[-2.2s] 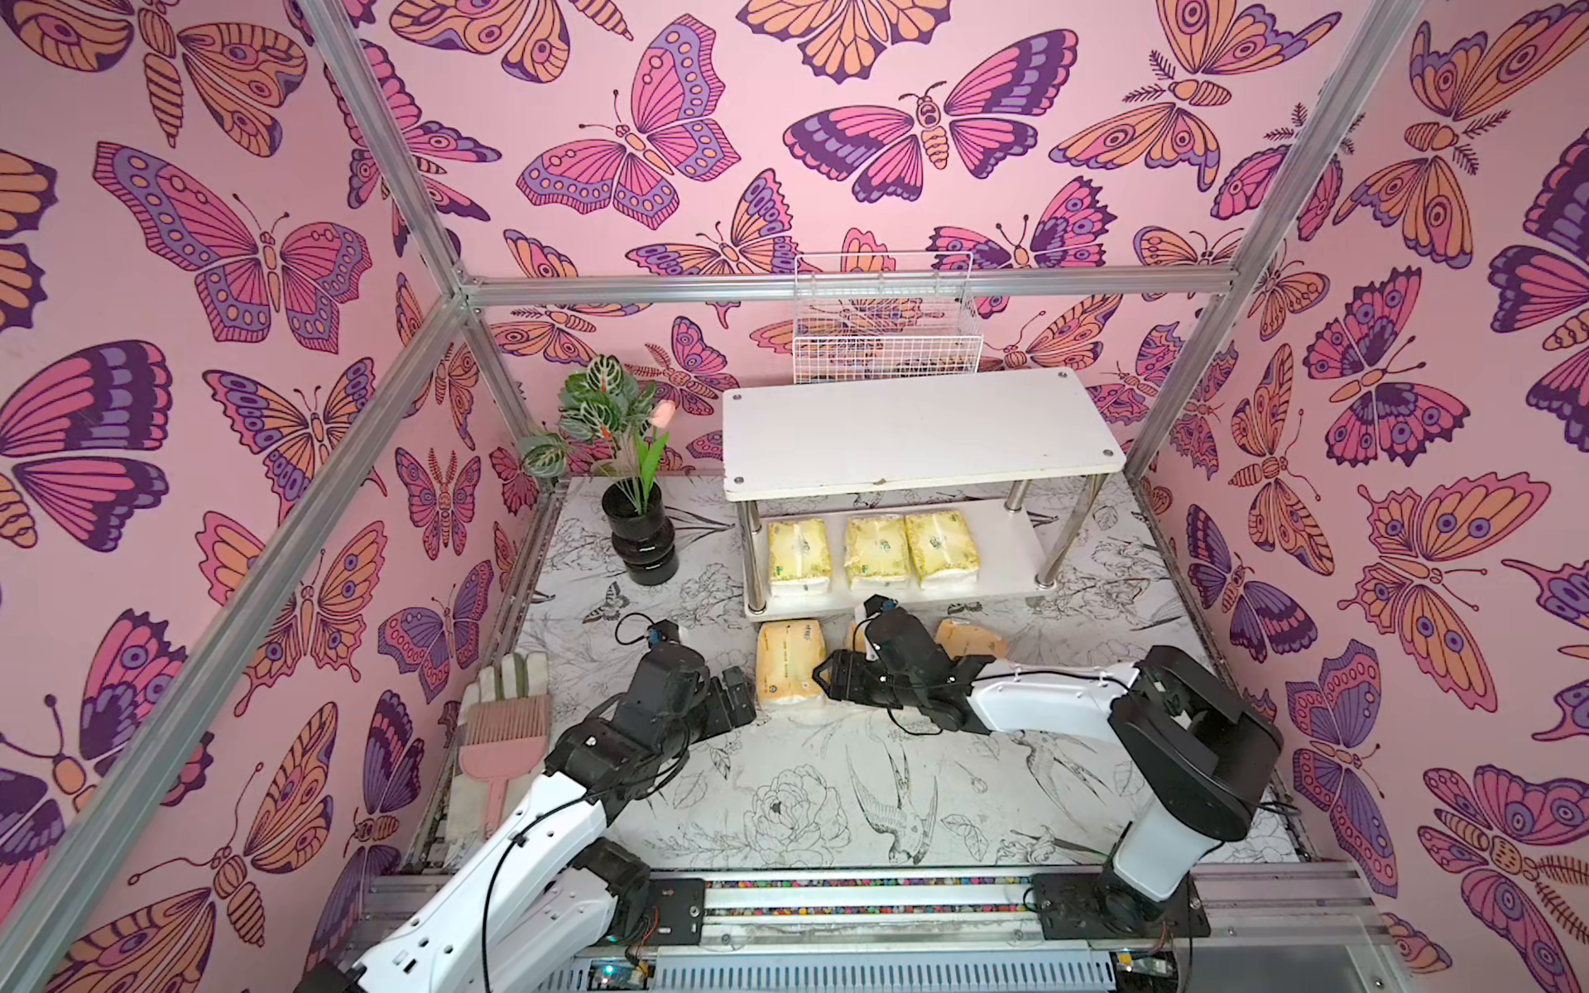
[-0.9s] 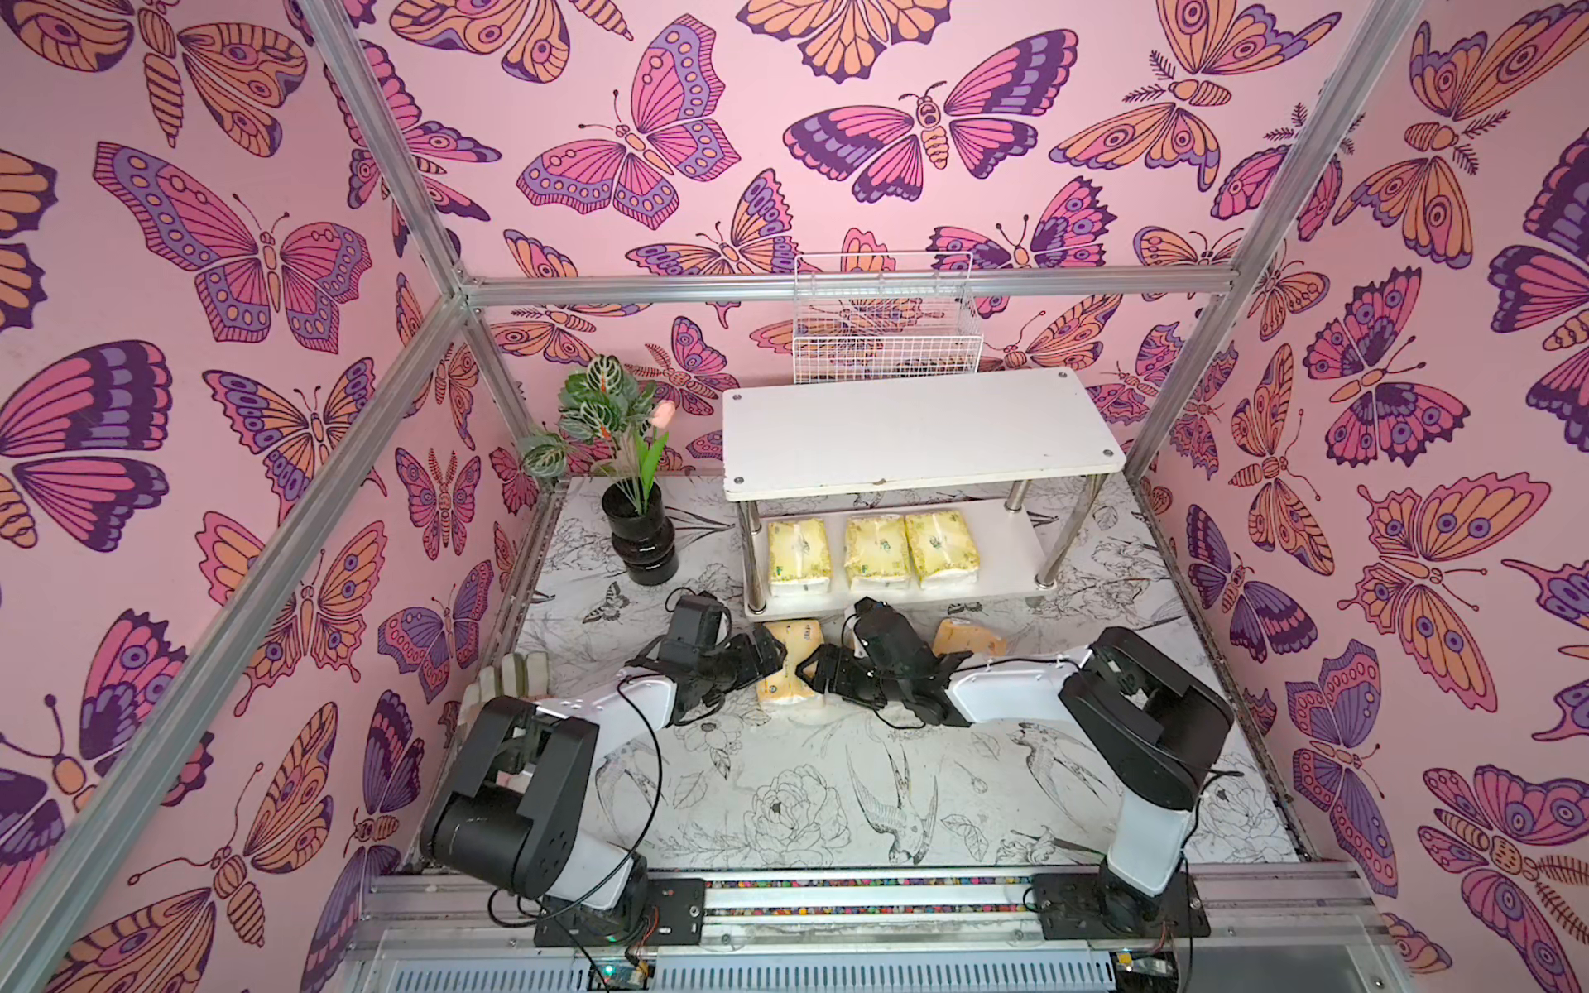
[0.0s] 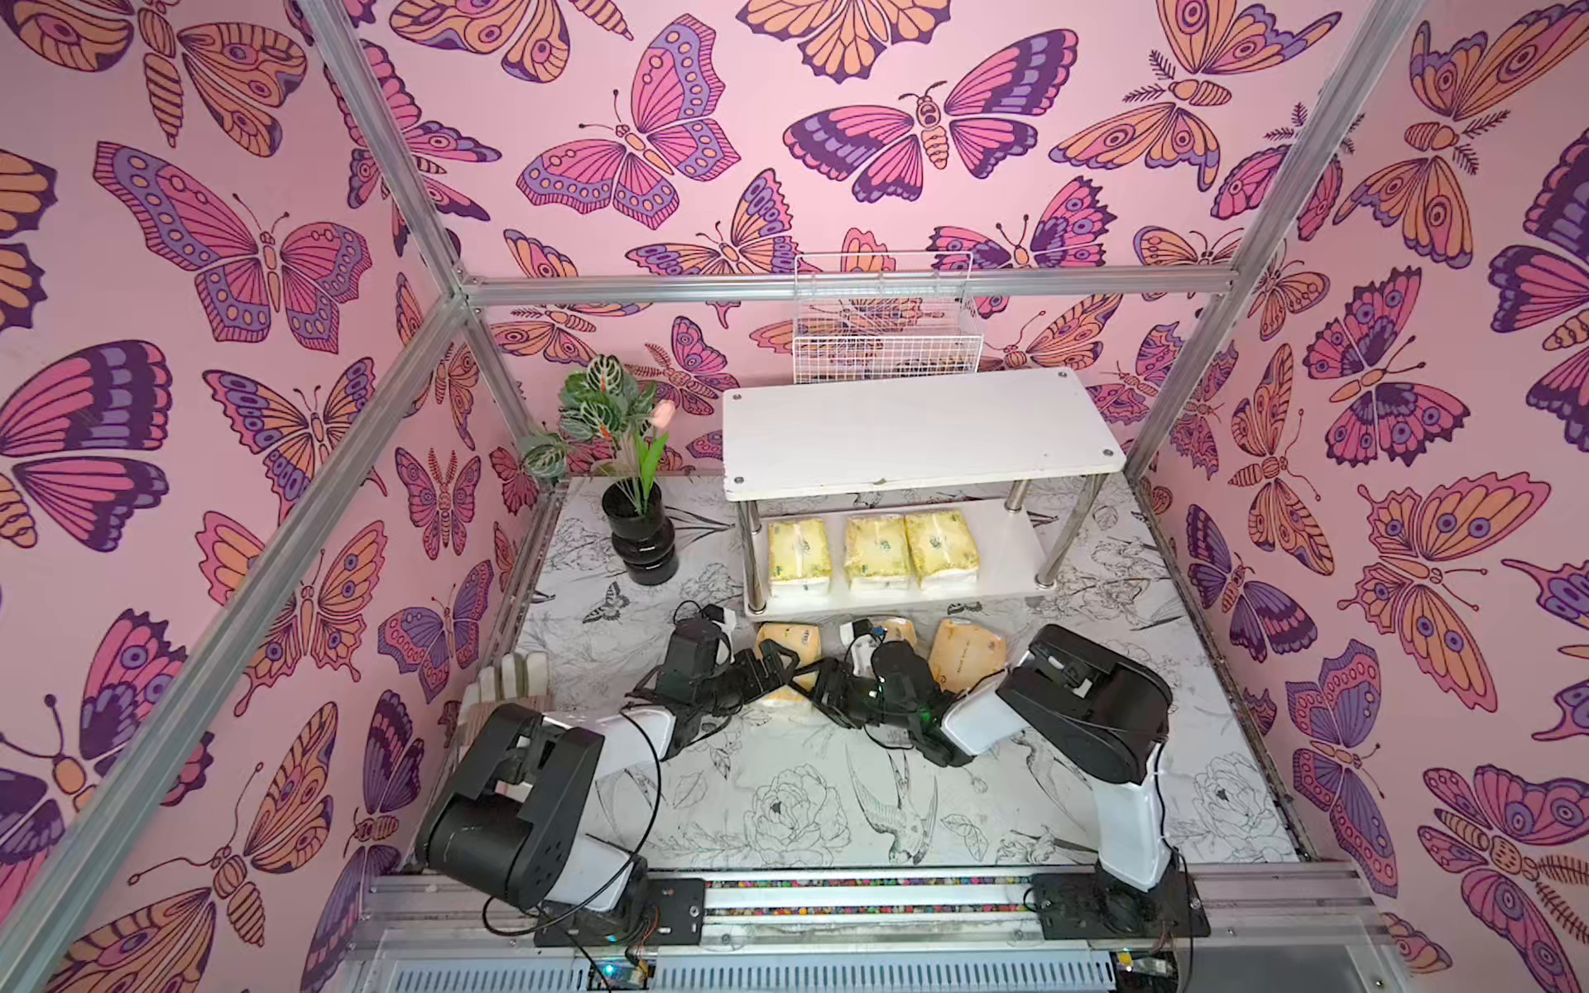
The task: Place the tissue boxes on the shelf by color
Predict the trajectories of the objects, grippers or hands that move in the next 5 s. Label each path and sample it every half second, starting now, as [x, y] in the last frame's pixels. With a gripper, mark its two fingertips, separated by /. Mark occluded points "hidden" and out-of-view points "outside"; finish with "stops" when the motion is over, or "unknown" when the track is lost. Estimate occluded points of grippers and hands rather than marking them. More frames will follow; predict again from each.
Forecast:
orange tissue pack: [787, 663] [792, 670] [812, 675] [816, 584] [812, 470] [806, 425] stops
robot's left gripper: [758, 683]/[799, 660] [755, 688]/[796, 662] [704, 637]/[757, 614] [664, 556]/[729, 535] [647, 508]/[714, 488] [657, 512]/[721, 492] [663, 529]/[725, 508] [667, 534]/[728, 512] [674, 546]/[734, 526] [720, 626]/[780, 617] [734, 701]/[793, 691]
robot's right gripper: [785, 680]/[803, 695] [797, 696]/[802, 700] [828, 700]/[833, 703] [837, 633]/[841, 634] [841, 468]/[846, 473] [805, 443]/[812, 448] [817, 422]/[837, 441] [833, 427]/[861, 443] [877, 442]/[904, 456] [932, 605]/[960, 611] [933, 671]/[968, 679]

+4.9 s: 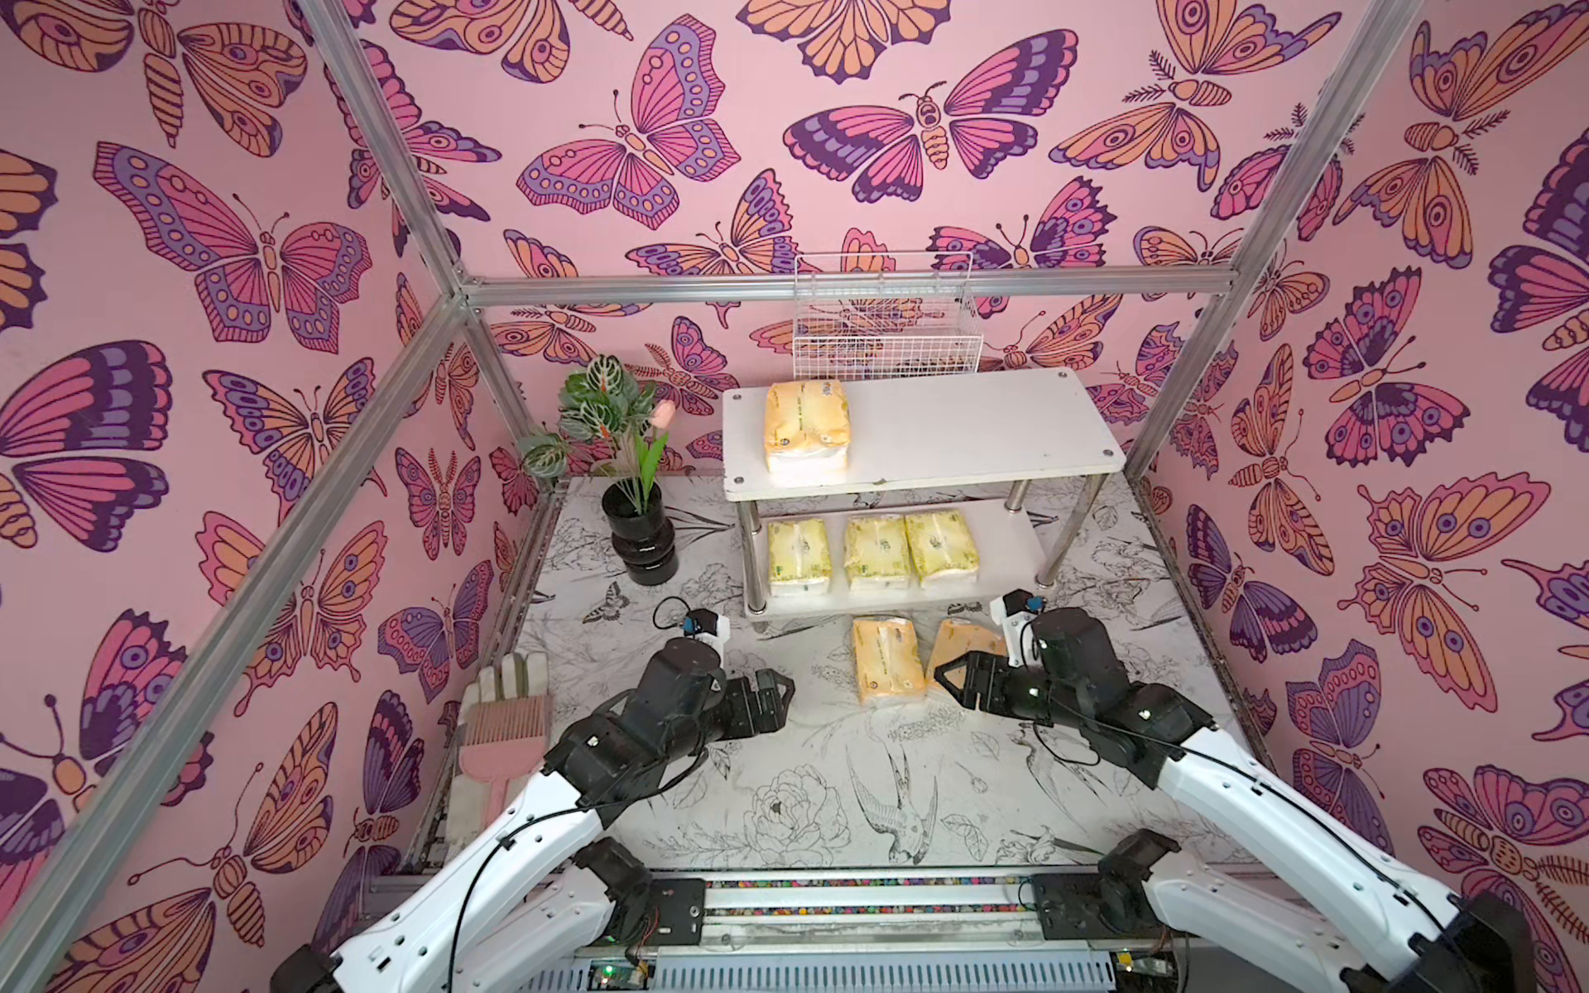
orange tissue pack: [889, 658] [889, 658] [887, 659] [884, 660] [835, 679] [827, 683] [824, 685] [828, 686] [839, 687] [862, 669] [901, 633]
robot's left gripper: [732, 693]/[792, 684] [739, 706]/[797, 695] [739, 708]/[796, 698] [738, 706]/[794, 695] [735, 709]/[791, 698] [737, 701]/[794, 686] [770, 682]/[822, 671] [792, 689]/[838, 675] [810, 693]/[852, 678] [802, 686]/[846, 671] [728, 600]/[789, 593]
robot's right gripper: [936, 672]/[970, 680] [912, 664]/[948, 673] [888, 629]/[924, 634] [876, 648]/[913, 652] [833, 682]/[869, 678] [839, 694]/[877, 701] [835, 698]/[866, 716] [825, 691]/[849, 712] [825, 698]/[840, 715] [839, 704]/[843, 708] [895, 667]/[899, 669]

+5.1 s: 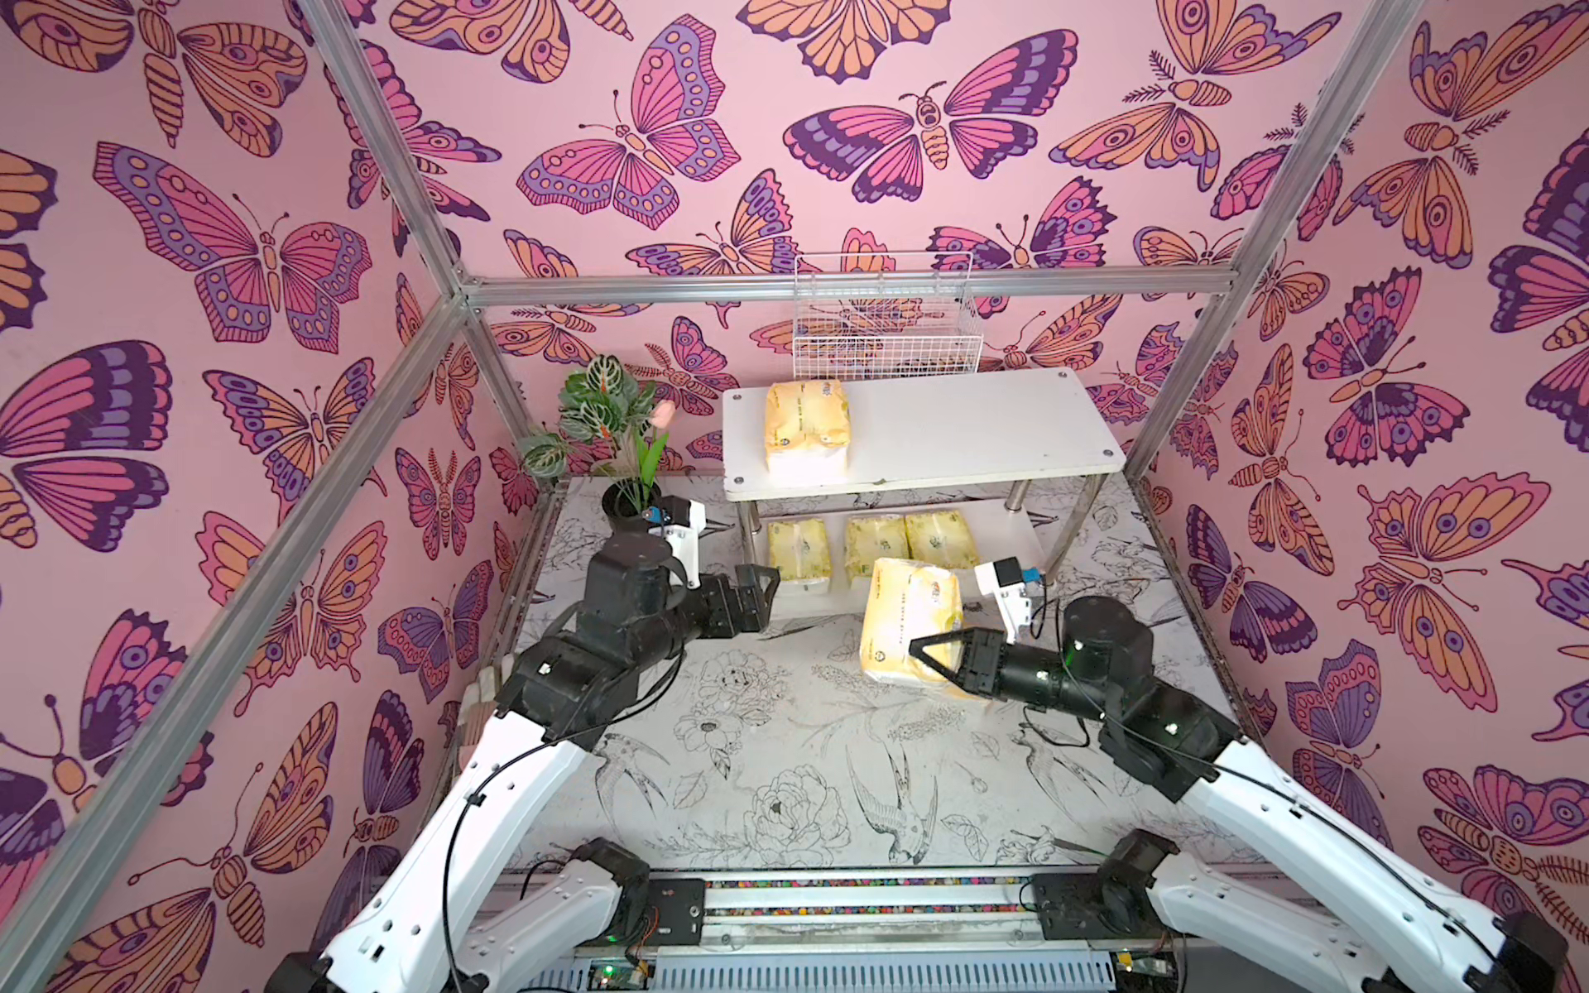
orange tissue pack: [911, 623] [950, 479] [936, 426] [916, 423] stops
robot's left gripper: [714, 580]/[779, 576] [722, 521]/[788, 525] [726, 519]/[792, 522] [727, 519]/[792, 522] [728, 522]/[793, 525] [730, 528]/[794, 531] [729, 531]/[794, 533] [728, 571]/[791, 576] [750, 675]/[810, 682] [761, 679]/[821, 686] [765, 682]/[825, 688]
robot's right gripper: [911, 646]/[915, 648] [956, 495]/[960, 498] [922, 437]/[927, 443] [920, 412]/[943, 435] [942, 419]/[976, 438] [924, 398]/[954, 420] [918, 391]/[945, 413] [992, 447]/[1022, 466] [997, 639]/[1039, 660] [981, 645]/[1024, 669] [955, 635]/[992, 656]

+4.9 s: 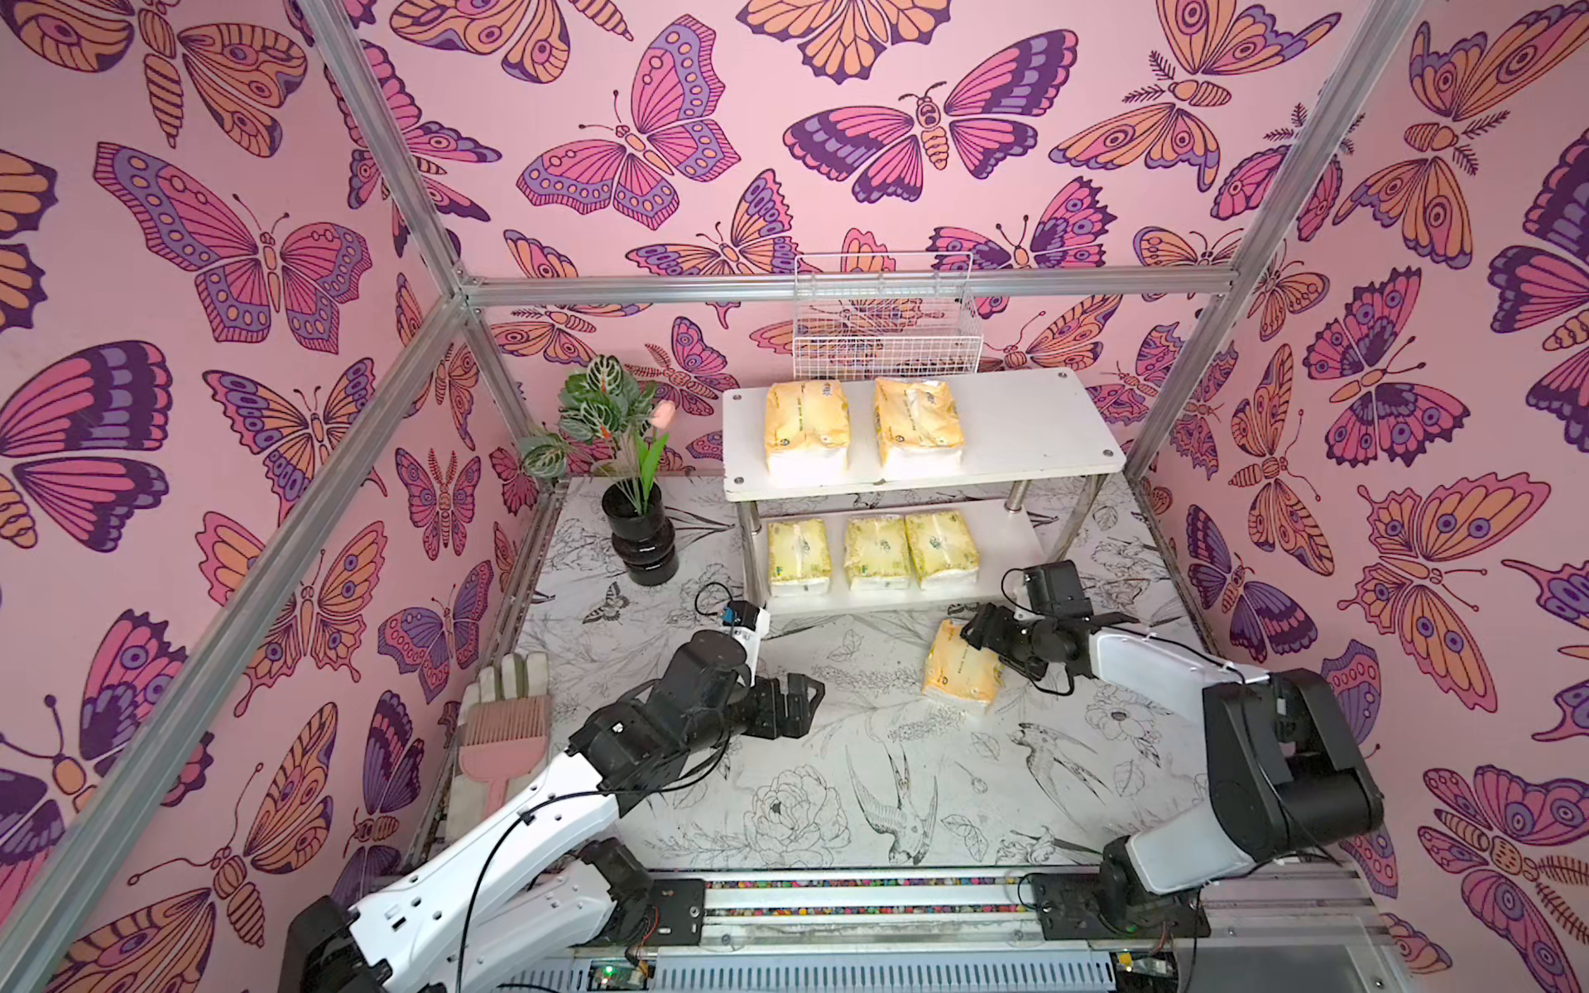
orange tissue pack: [963, 660] [910, 680] [889, 685] [889, 685] [884, 683] [884, 683] [901, 655] [983, 586] [1039, 465] [1050, 404] [1032, 417]
robot's left gripper: [762, 682]/[822, 688] [770, 682]/[829, 688] [789, 694]/[847, 693] [825, 680]/[876, 668] [848, 680]/[891, 662] [861, 685]/[901, 667] [846, 651]/[892, 638] [768, 569]/[831, 571] [739, 551]/[806, 557] stops
robot's right gripper: [963, 633]/[1000, 655] [896, 651]/[933, 663] [905, 676]/[943, 691] [909, 697]/[940, 718] [892, 689]/[914, 711] [886, 693]/[896, 710] [909, 673]/[912, 678] [994, 603]/[996, 608] [1063, 445]/[1064, 452] [1062, 411]/[1062, 421] [1041, 415]/[1043, 439]

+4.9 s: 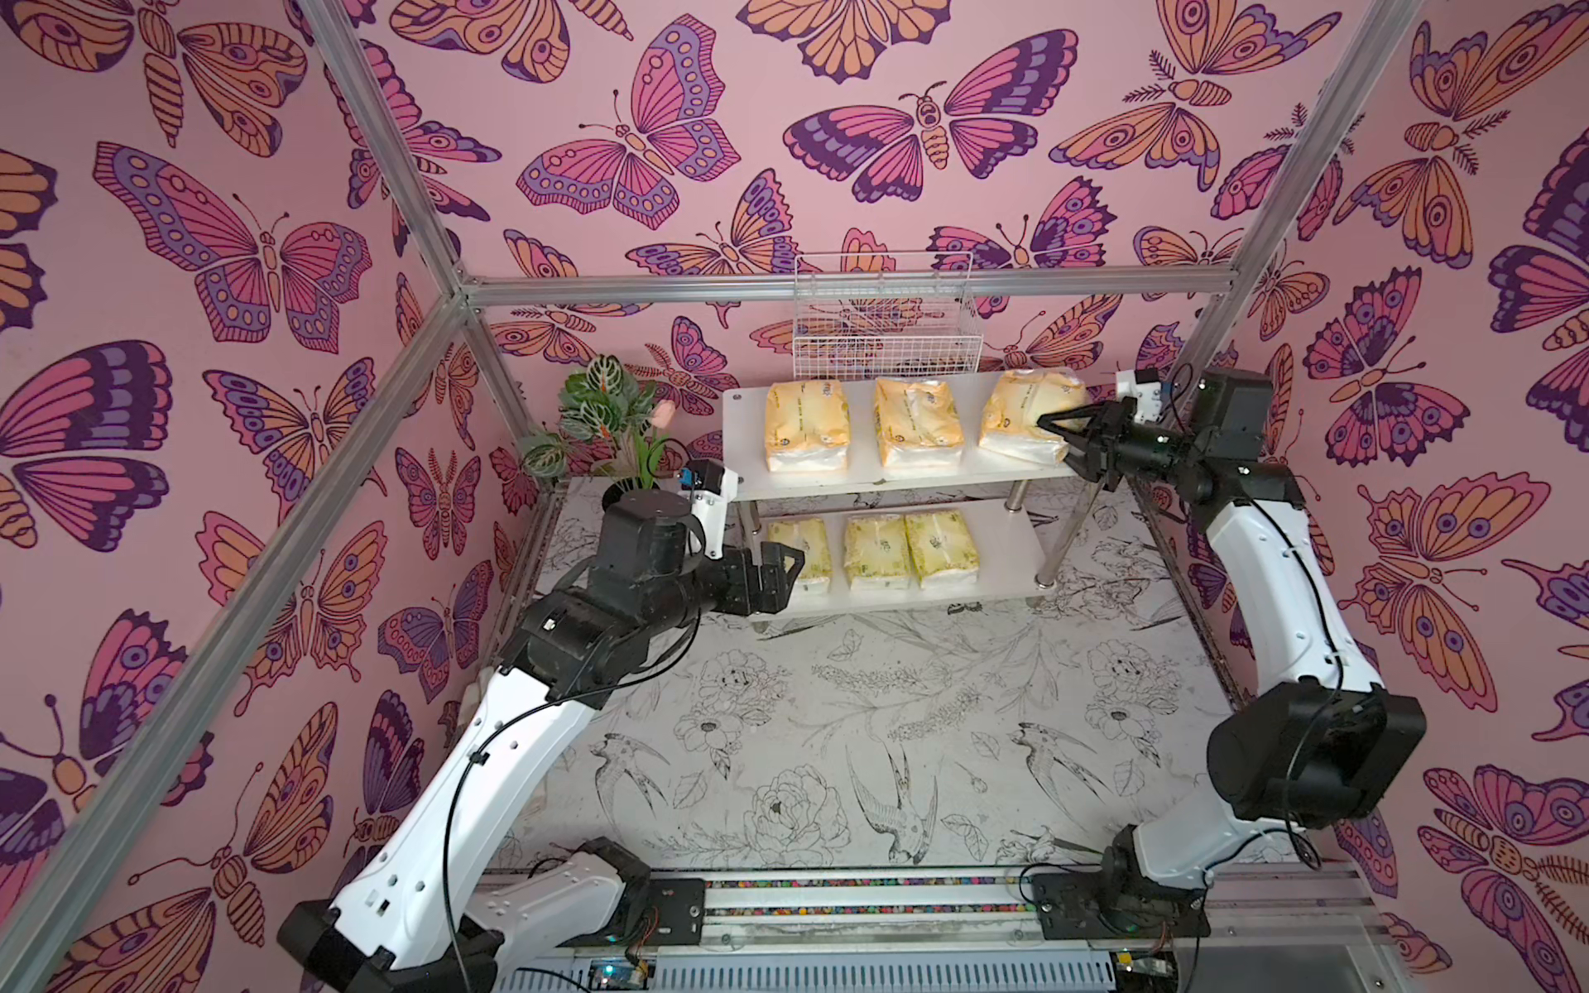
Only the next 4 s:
robot's left gripper: [736, 553]/[804, 558] [737, 553]/[804, 559] [740, 554]/[806, 560] [741, 556]/[807, 562] [686, 539]/[761, 540] [594, 597]/[672, 591] [593, 624]/[661, 615] [621, 619]/[682, 616] [625, 610]/[686, 609]
robot's right gripper: [1041, 419]/[1042, 436] [1058, 401]/[1074, 436] [1038, 402]/[1067, 429] [1035, 401]/[1075, 426] [1091, 434]/[1157, 465] [1124, 571]/[1200, 599] [1091, 615]/[1159, 637] [1055, 611]/[1118, 622] [1056, 599]/[1119, 610]

